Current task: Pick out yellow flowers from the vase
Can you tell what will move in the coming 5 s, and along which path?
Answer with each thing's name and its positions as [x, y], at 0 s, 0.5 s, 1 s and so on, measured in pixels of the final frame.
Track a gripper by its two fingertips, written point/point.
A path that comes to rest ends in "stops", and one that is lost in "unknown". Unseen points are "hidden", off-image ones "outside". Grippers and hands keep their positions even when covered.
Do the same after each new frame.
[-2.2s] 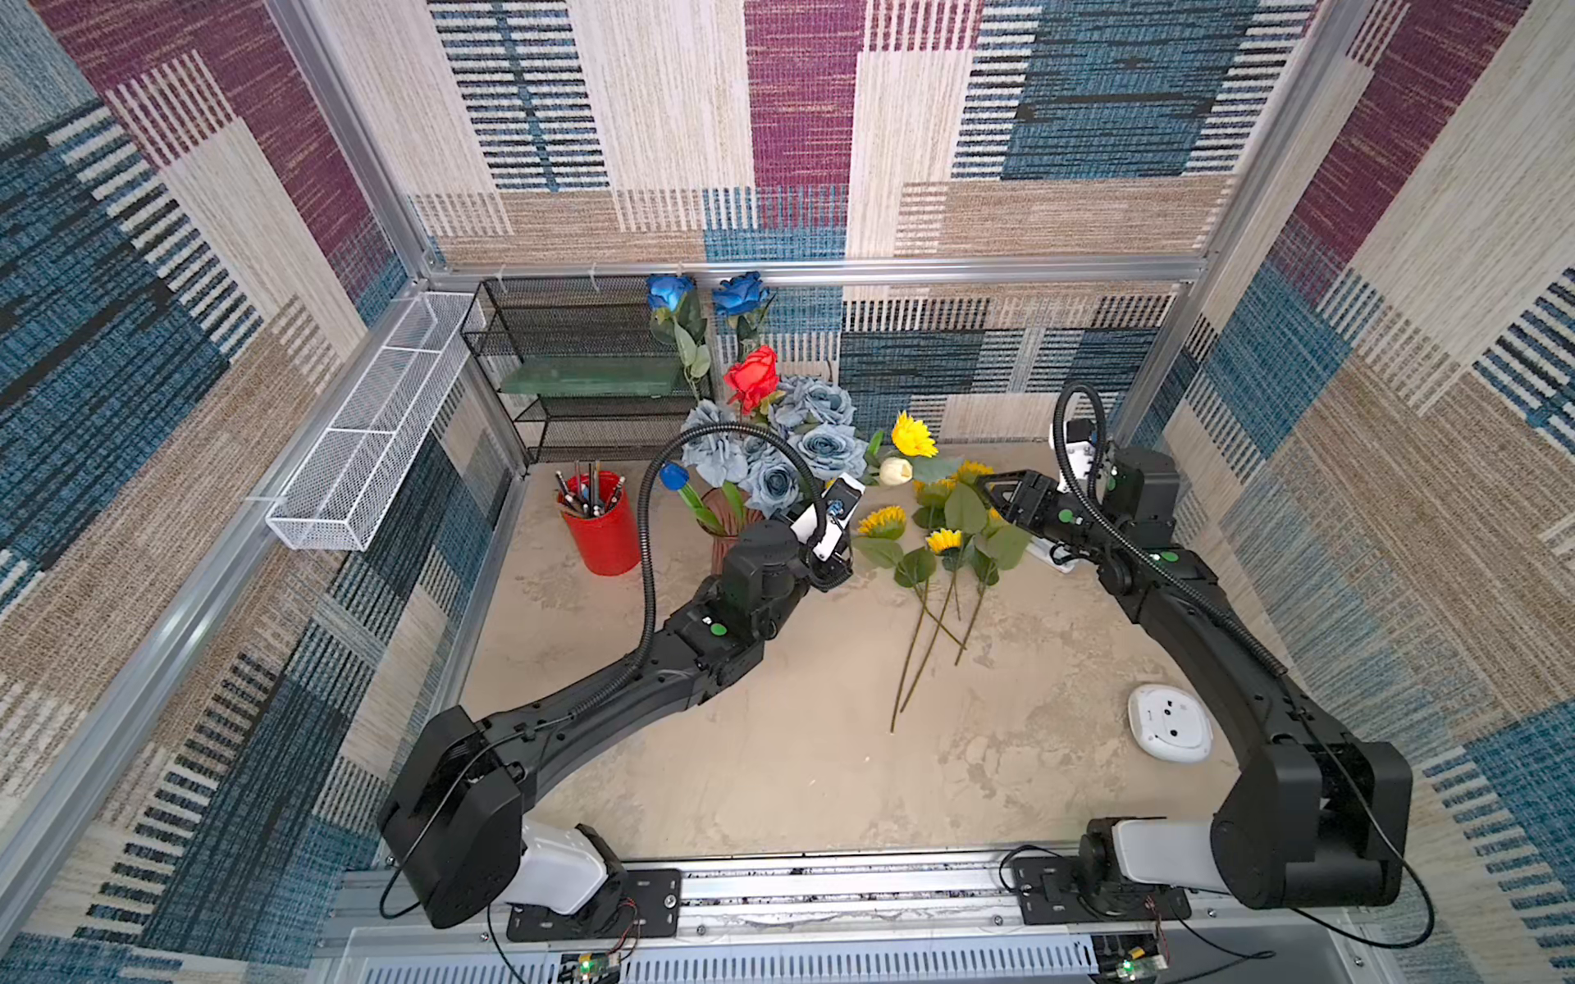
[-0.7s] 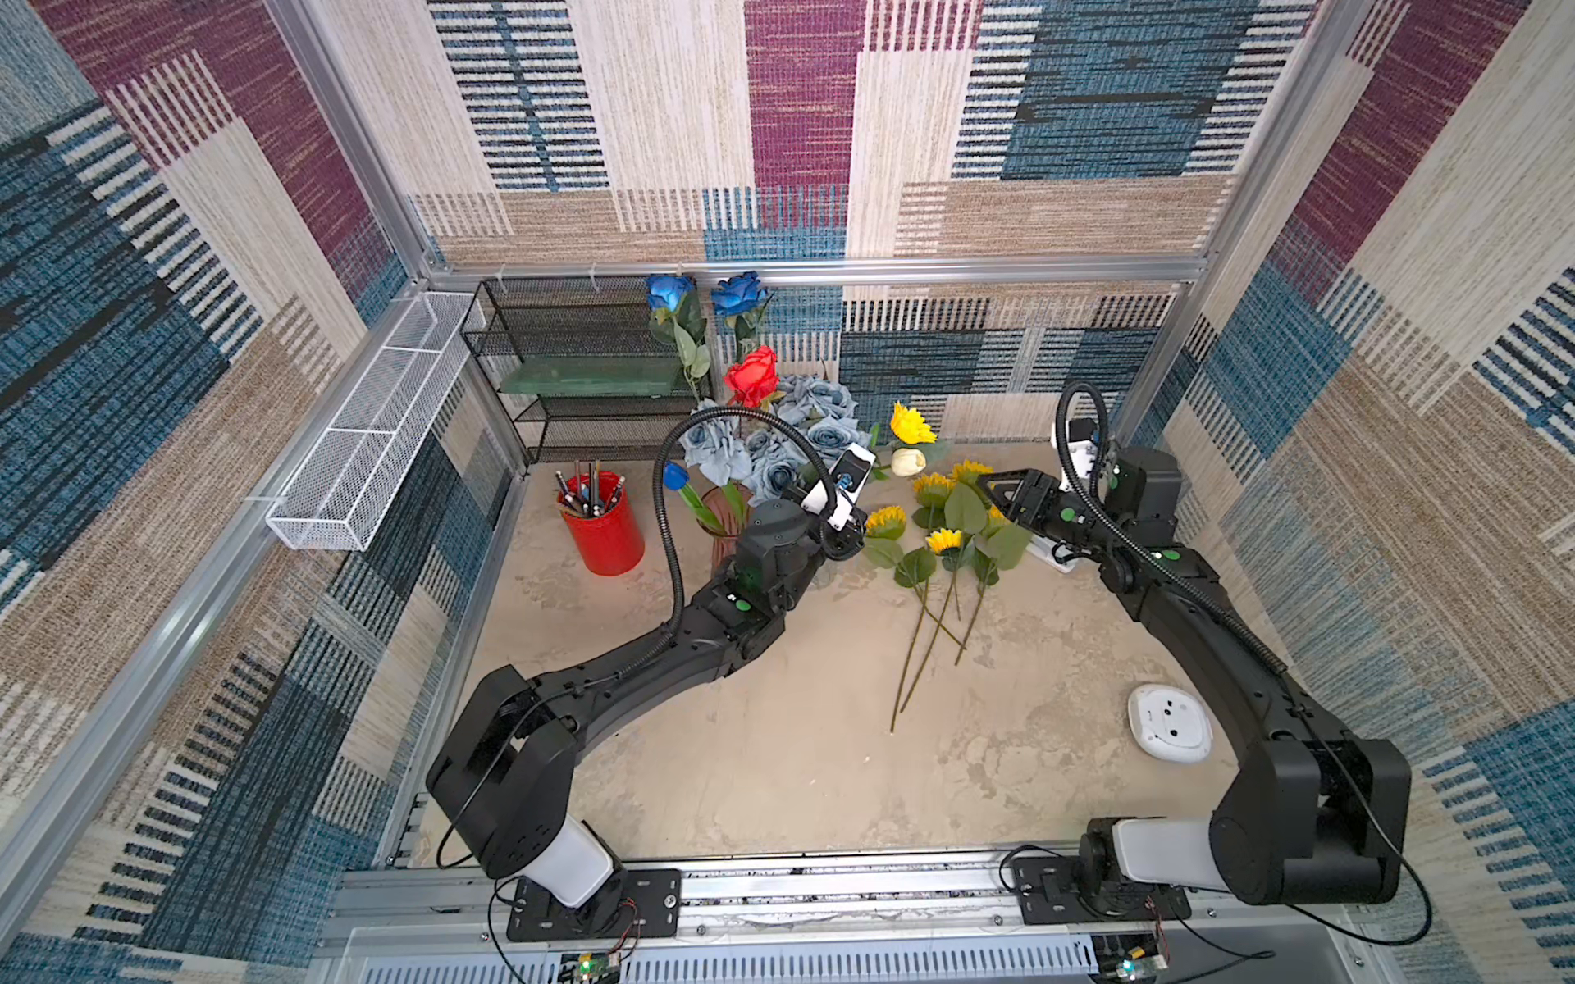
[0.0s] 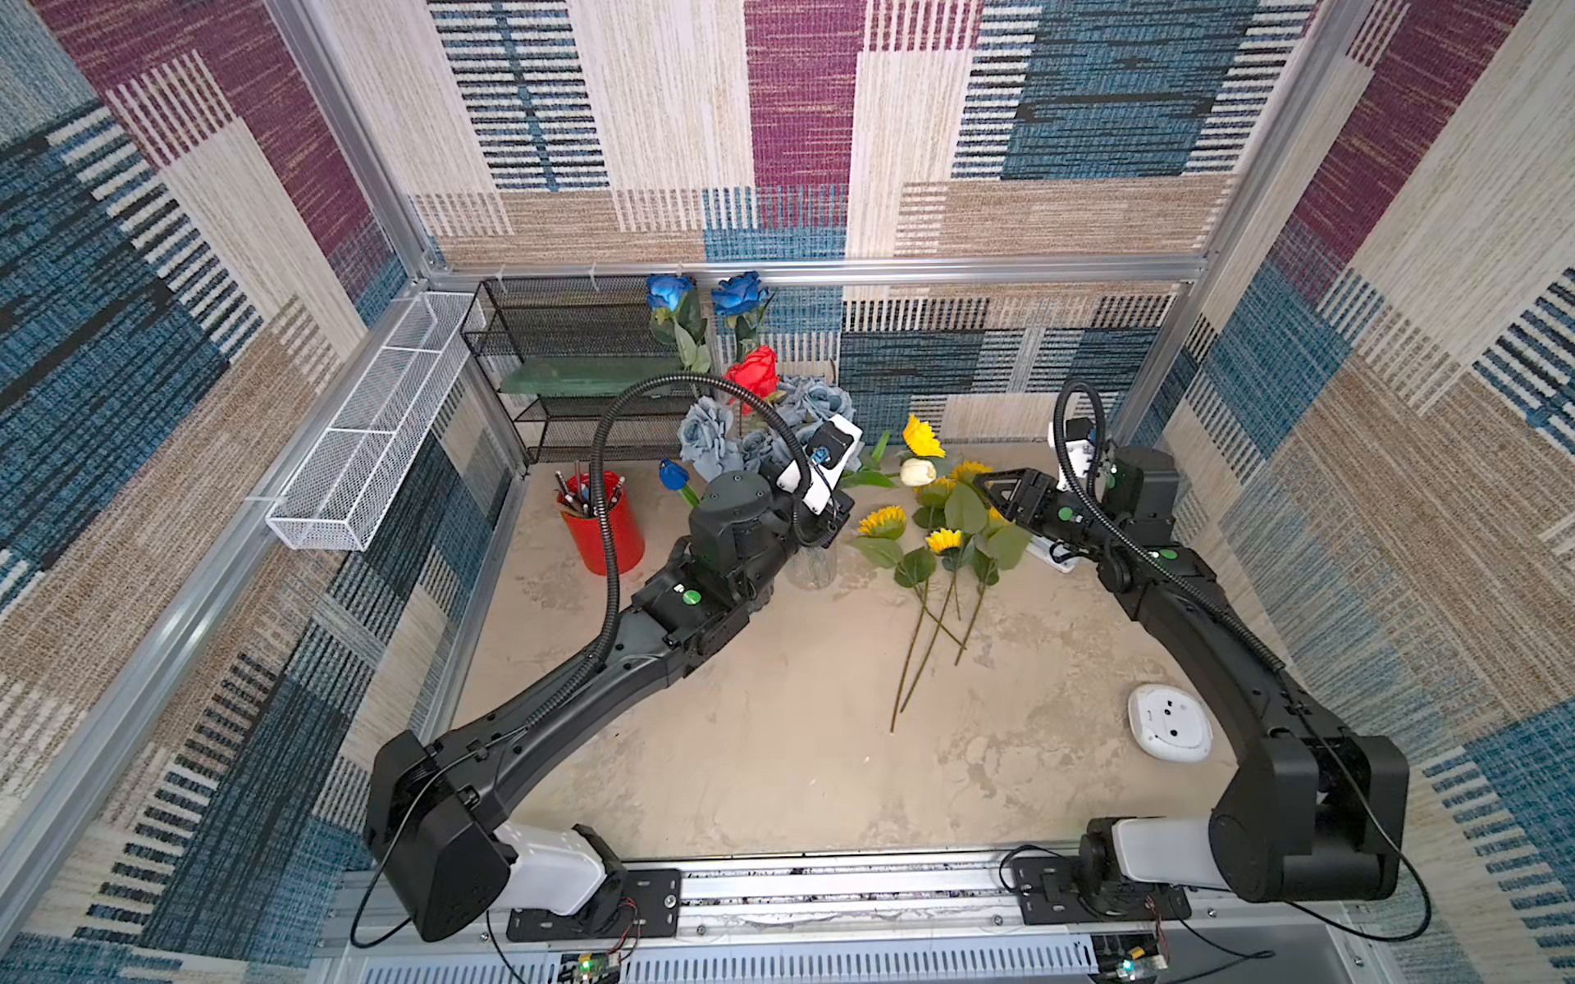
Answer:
yellow tulip: hidden [834, 460] [831, 437] [831, 458] [838, 489] [845, 485] [935, 432] [979, 459] [975, 523] [963, 554] [959, 566]
robot's left gripper: [845, 447]/[848, 449] [844, 405]/[848, 408] [835, 364]/[839, 367] [833, 356]/[837, 359] [851, 413]/[854, 417] [844, 406]/[873, 437] [778, 391]/[851, 447] [767, 416]/[839, 467] [773, 416]/[844, 466] [777, 412]/[849, 462] [780, 403]/[852, 453]
robot's right gripper: [976, 478]/[991, 488] [972, 470]/[1002, 484] [959, 467]/[990, 471] [898, 500]/[920, 460] [836, 522]/[843, 480] [829, 514]/[829, 509] [890, 463]/[892, 460] [1004, 463]/[1006, 464] [945, 545]/[948, 546] [940, 549]/[959, 558] [955, 518]/[986, 536]

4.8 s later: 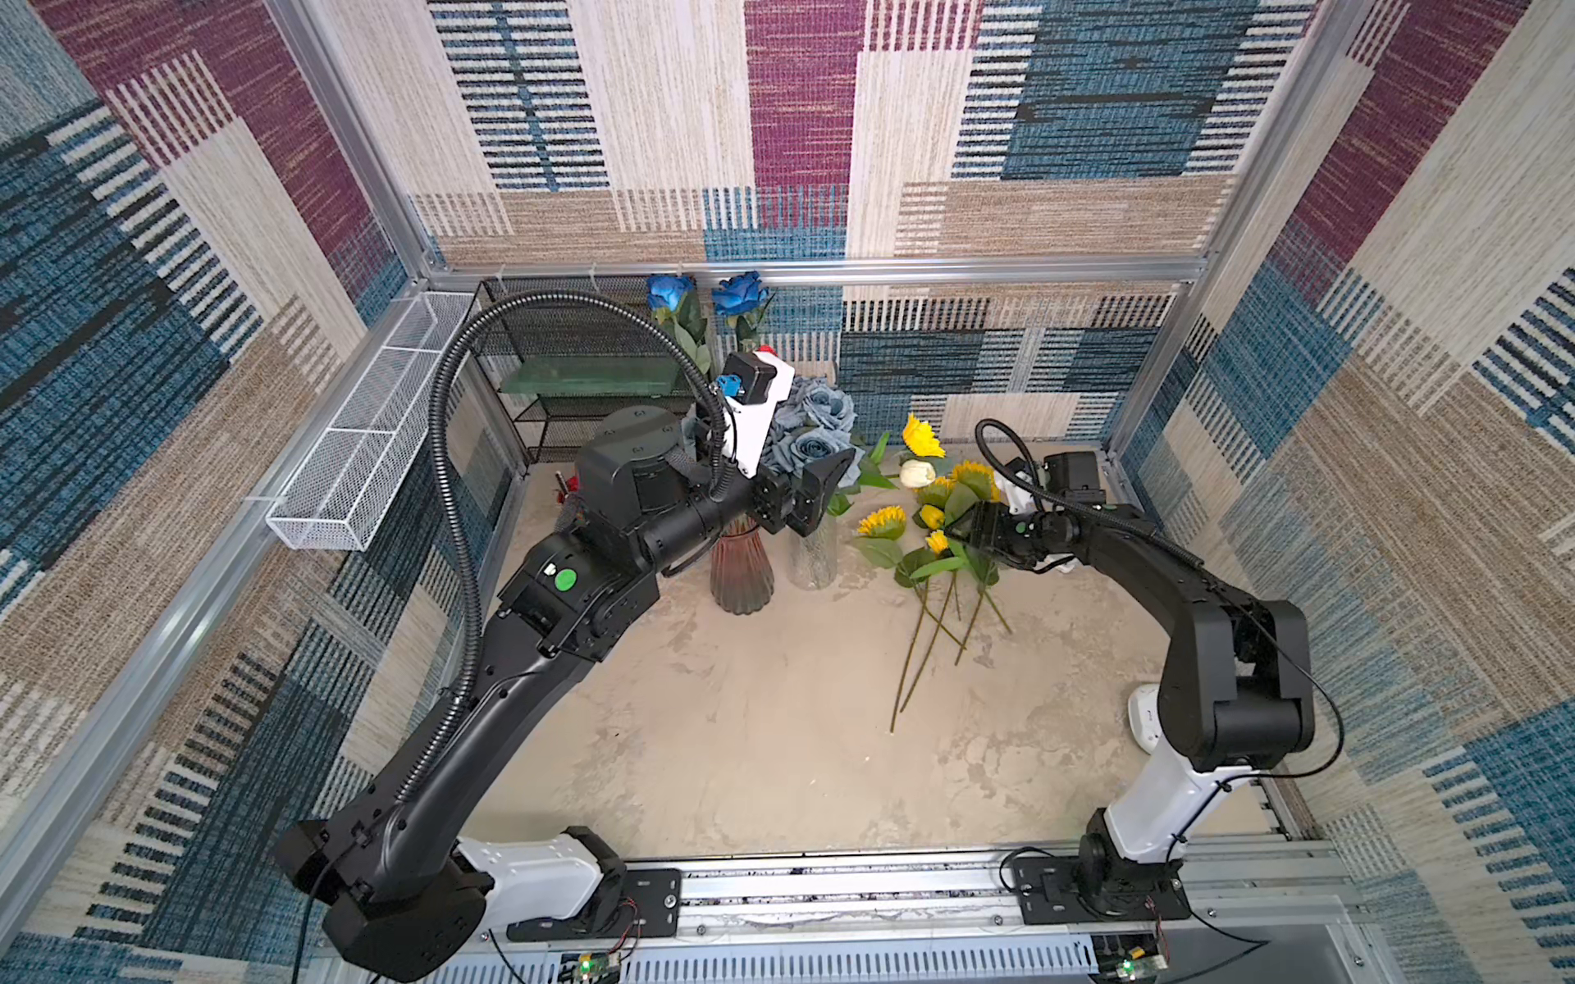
yellow rose: [888, 465] [888, 465] [888, 465] [888, 465] hidden [888, 465] [887, 456] [888, 456] [888, 457] [890, 450] [899, 416]
robot's left gripper: [780, 404]/[852, 454] [782, 397]/[855, 447] [804, 392]/[874, 438] [904, 379]/[949, 420] [908, 441]/[938, 478] [898, 488]/[933, 541] [897, 469]/[926, 518] [891, 451]/[922, 496] [892, 451]/[906, 471] [894, 448]/[897, 453] [900, 413]/[904, 417]
robot's right gripper: [947, 530]/[976, 546] [967, 498]/[1001, 520] [1003, 476]/[1035, 498] [1020, 477]/[1050, 502] [1021, 477]/[1050, 503] [1014, 479]/[1042, 505] [1006, 481]/[1034, 506] [995, 483]/[1022, 508] stops

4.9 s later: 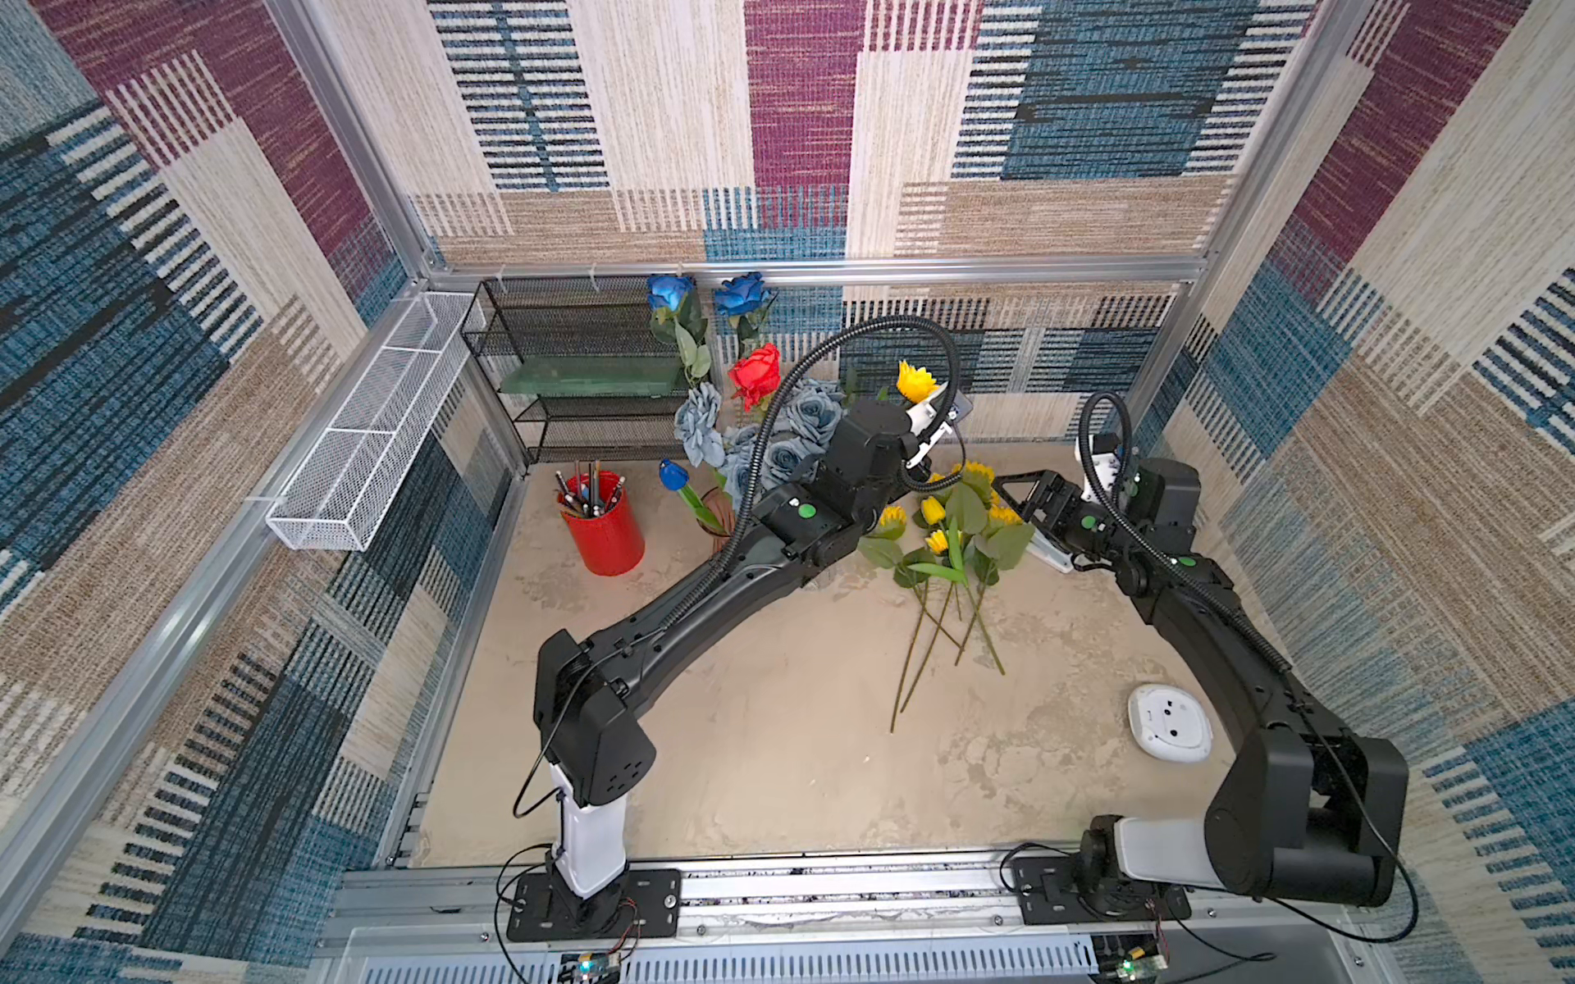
yellow rose: [898, 421] [897, 389] [888, 364] [894, 394] [902, 423] [903, 422] [929, 419] [970, 441] [957, 492] [928, 533] [925, 544]
white tulip: hidden [866, 433] [840, 419] [846, 458] [857, 494] [859, 490] [883, 469] [937, 462] [934, 507] [910, 554] [908, 563]
robot's left gripper: [899, 417]/[902, 421] [905, 381]/[909, 384] [879, 355]/[884, 359] [869, 416]/[871, 419] [880, 436]/[881, 439] [878, 433]/[882, 439] [853, 421]/[889, 473] [818, 421]/[865, 473] [768, 411]/[831, 450] [706, 412]/[777, 431] [695, 414]/[764, 427]
robot's right gripper: [994, 481]/[1021, 505] [993, 480]/[1020, 503] [978, 474]/[1004, 478] [885, 532]/[890, 486] [853, 540]/[849, 505] [843, 522]/[843, 521] [865, 504]/[865, 501] [953, 459]/[956, 458] [925, 531]/[928, 532] [911, 570]/[915, 570] [901, 557]/[928, 559]

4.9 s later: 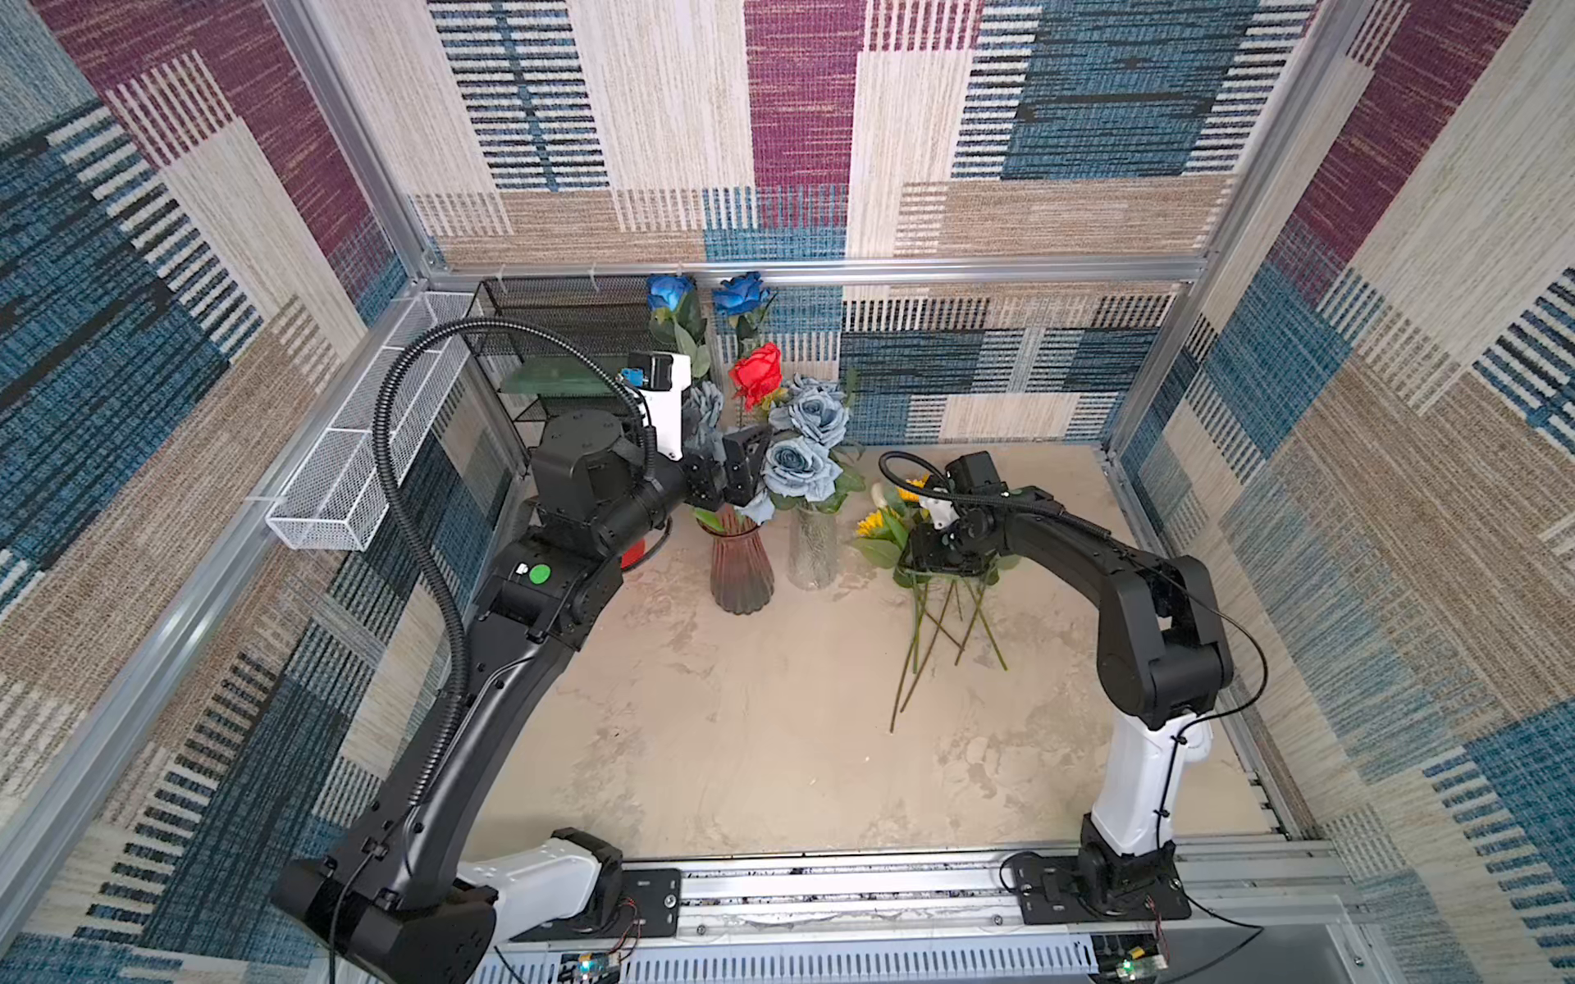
robot's left gripper: [699, 415]/[769, 430] [670, 411]/[740, 420] [571, 428]/[634, 401] [623, 421]/[664, 398] [665, 442]/[696, 420] [693, 450]/[722, 435] [711, 439]/[723, 434] [715, 434]/[716, 434] stops
robot's right gripper: [900, 563]/[926, 565] [911, 528]/[943, 532] [922, 492]/[959, 496] stops

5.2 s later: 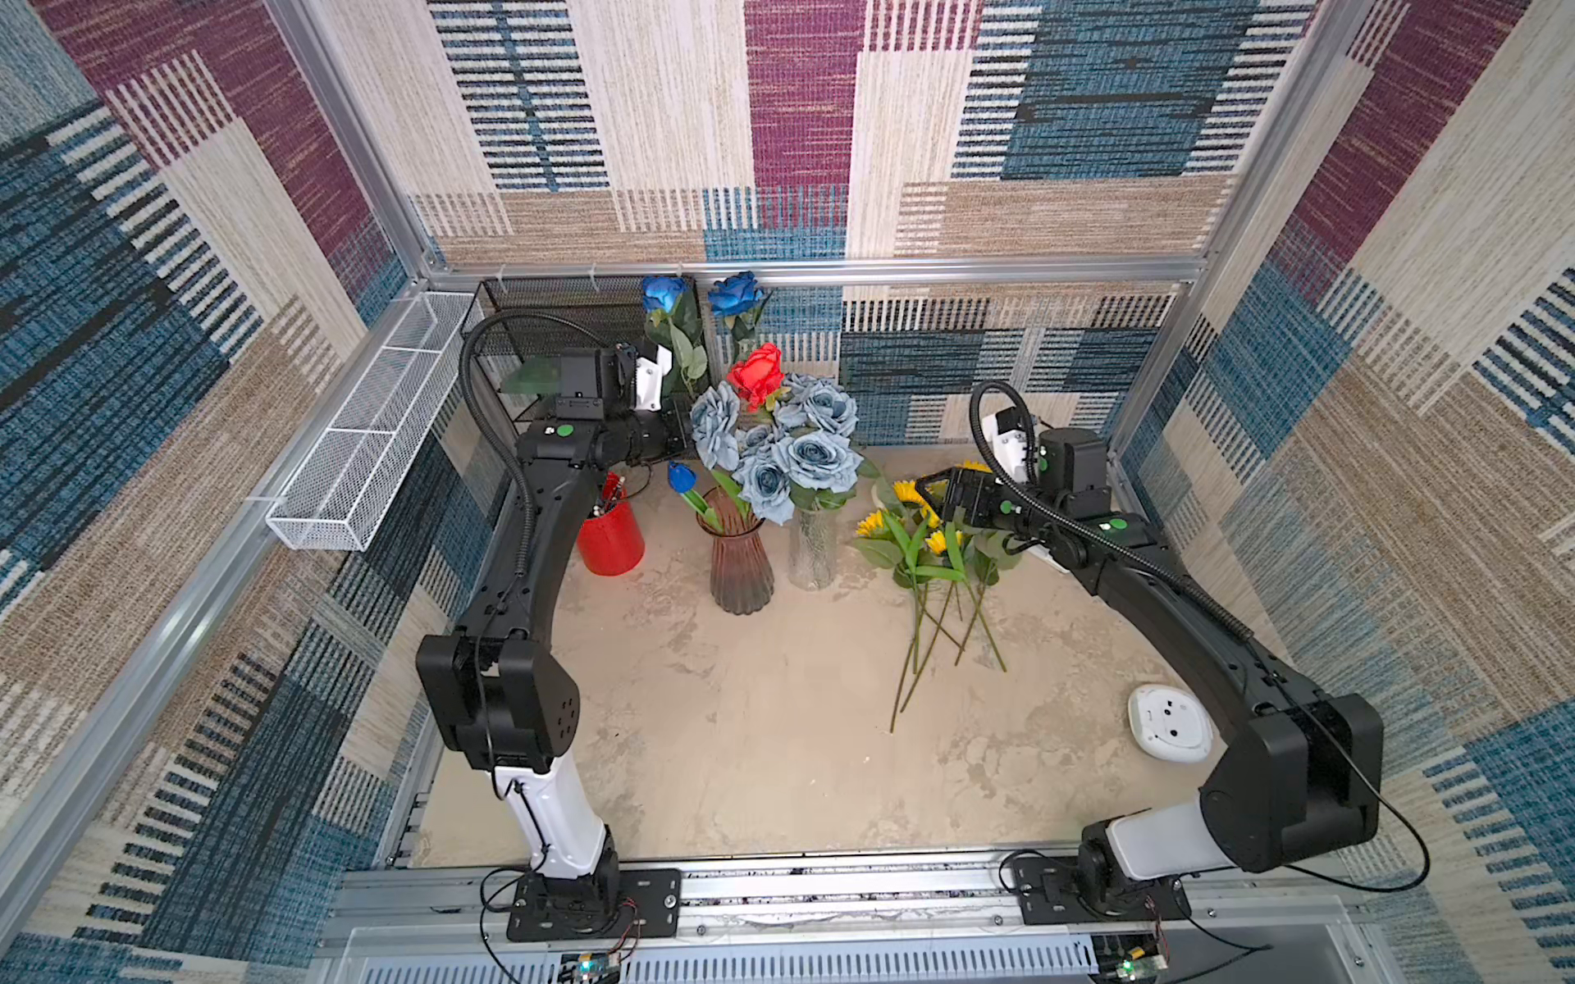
yellow tulip: hidden [699, 426] [686, 401] [655, 373] [647, 400] [691, 443] [753, 489] [790, 511] [810, 514] [854, 487] [965, 465]
robot's left gripper: [712, 427]/[713, 426] [687, 397]/[688, 397] [655, 332]/[657, 332] [596, 299]/[598, 299] [566, 299]/[568, 299] [640, 345]/[640, 345] [709, 398]/[710, 399] [763, 422]/[763, 422] [767, 413]/[775, 420] [737, 397]/[772, 413] [714, 437]/[762, 454]
robot's right gripper: [918, 484]/[961, 491] [918, 487]/[961, 493] [918, 485]/[961, 491] [918, 481]/[960, 484] [919, 469]/[960, 461] [856, 525]/[870, 461] [808, 567]/[809, 502] [789, 562]/[786, 520] [795, 543]/[795, 540] [836, 516]/[836, 513] [942, 481]/[944, 481]

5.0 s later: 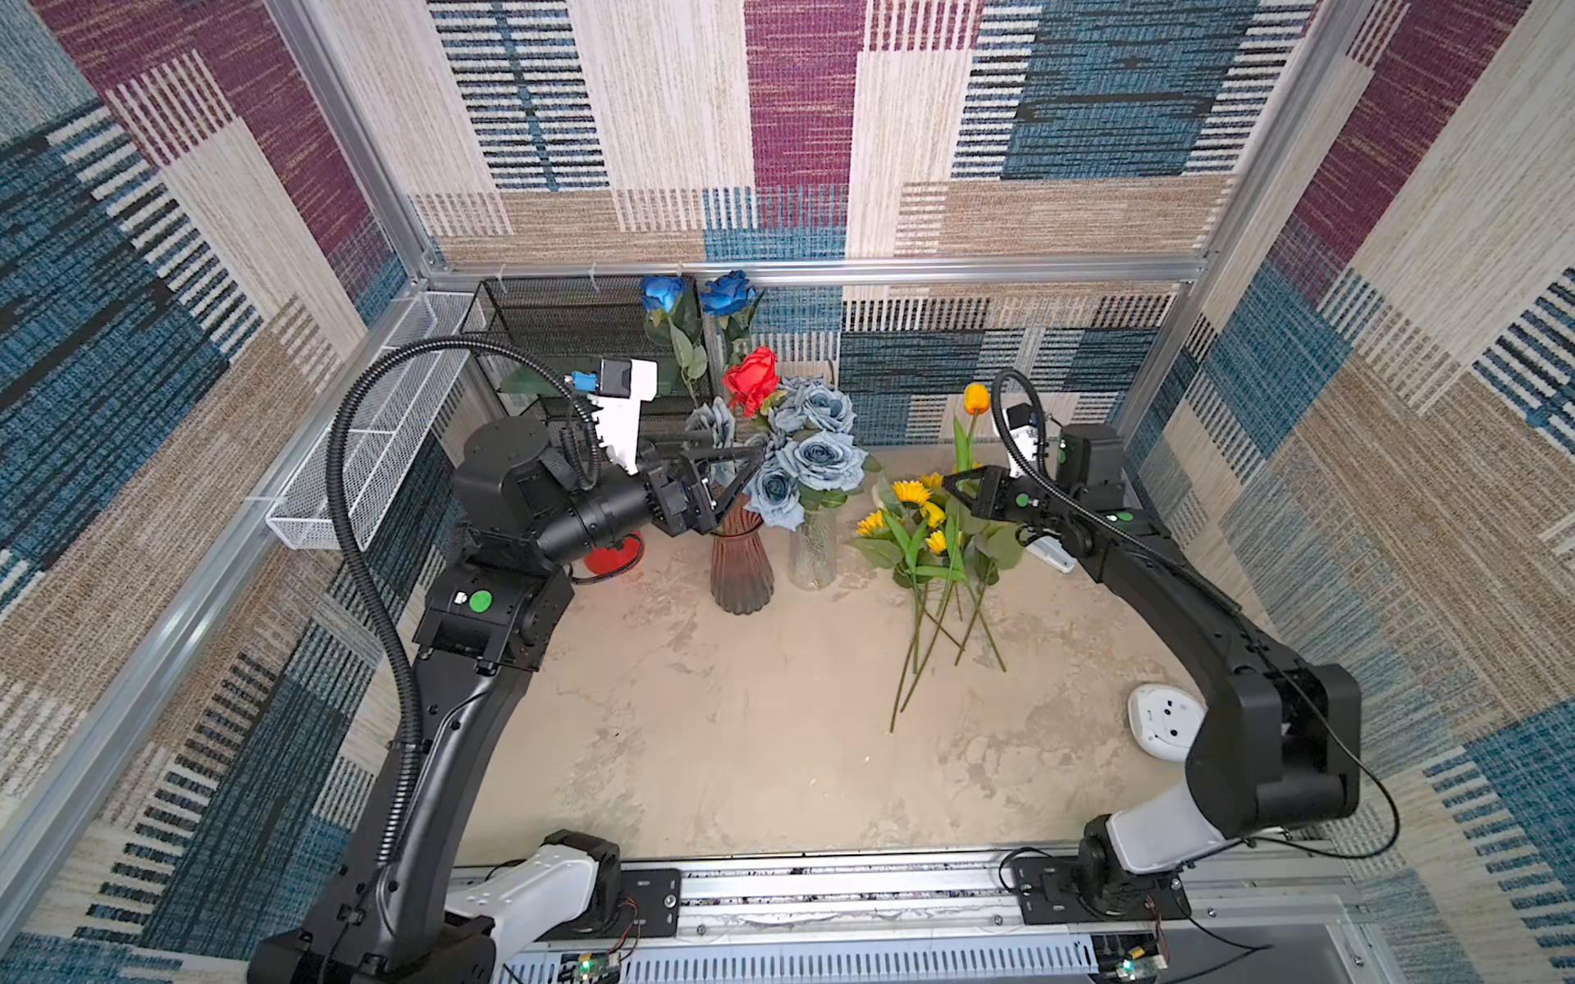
yellow tulip: [965, 465] [954, 519] [948, 549] stops
robot's left gripper: [714, 437]/[762, 454] [706, 458]/[758, 475] [708, 448]/[761, 466] [701, 443]/[755, 462] [659, 447]/[721, 456] [610, 463]/[678, 460] [599, 477]/[664, 468] [572, 515]/[639, 497] [551, 565]/[613, 533] [512, 656]/[572, 608] [523, 663]/[583, 622]
robot's right gripper: [942, 481]/[944, 481] [930, 528]/[932, 529] [918, 517]/[958, 534] [943, 492]/[987, 509] [991, 439]/[1039, 453] [1022, 437]/[1072, 451] [1027, 446]/[1077, 461] [1033, 463]/[1082, 481] [1057, 484]/[1106, 509] [1053, 535]/[1109, 555] [1041, 549]/[1103, 563]

